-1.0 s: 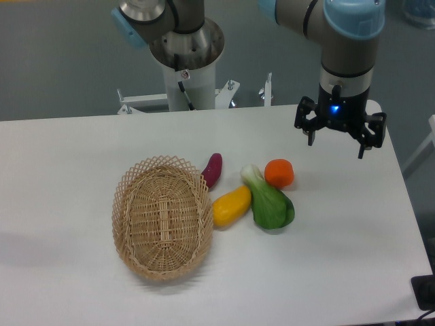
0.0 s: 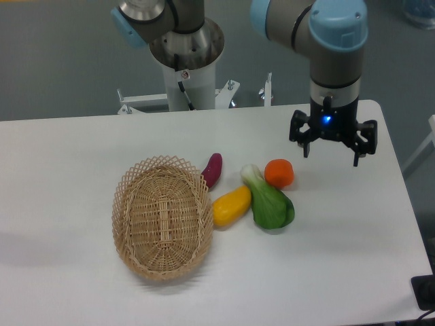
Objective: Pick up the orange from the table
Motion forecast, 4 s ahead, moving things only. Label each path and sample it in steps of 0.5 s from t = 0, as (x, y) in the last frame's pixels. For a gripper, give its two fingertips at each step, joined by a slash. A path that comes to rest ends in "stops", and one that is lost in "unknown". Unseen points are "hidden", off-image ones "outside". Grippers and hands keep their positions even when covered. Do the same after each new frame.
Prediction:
orange: (279, 173) (279, 173) (279, 173) (279, 173) (279, 174) (279, 176) (288, 172) (304, 164) (320, 158)
gripper: (356, 161)/(310, 153) (314, 174)/(281, 153) (309, 167)/(291, 139) (299, 179)/(289, 148) (290, 185)/(280, 155) (288, 188)/(280, 162) (291, 181)/(285, 165) (331, 158)/(317, 144) (327, 164)/(306, 153)

